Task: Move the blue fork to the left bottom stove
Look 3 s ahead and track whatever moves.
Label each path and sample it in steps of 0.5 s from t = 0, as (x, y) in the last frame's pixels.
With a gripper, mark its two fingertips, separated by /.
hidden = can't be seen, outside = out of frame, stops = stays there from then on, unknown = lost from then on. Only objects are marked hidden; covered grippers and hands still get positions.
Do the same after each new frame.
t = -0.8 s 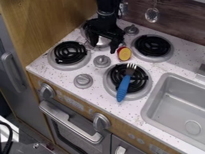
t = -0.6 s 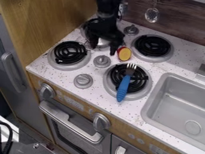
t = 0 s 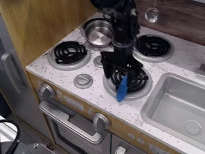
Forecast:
blue-handled fork: (125, 83) (126, 83) (127, 84) (119, 64) (96, 41) (83, 43) (75, 44)
small silver pot: (99, 34) (99, 34) (99, 34) (99, 34) (100, 32) (92, 30) (87, 29)
black gripper: (108, 78)/(129, 86) (116, 90)/(135, 98) (118, 91)/(132, 97) (111, 71)/(121, 76) (89, 49)/(98, 53) (75, 53)/(87, 55) (66, 55)/(79, 57)

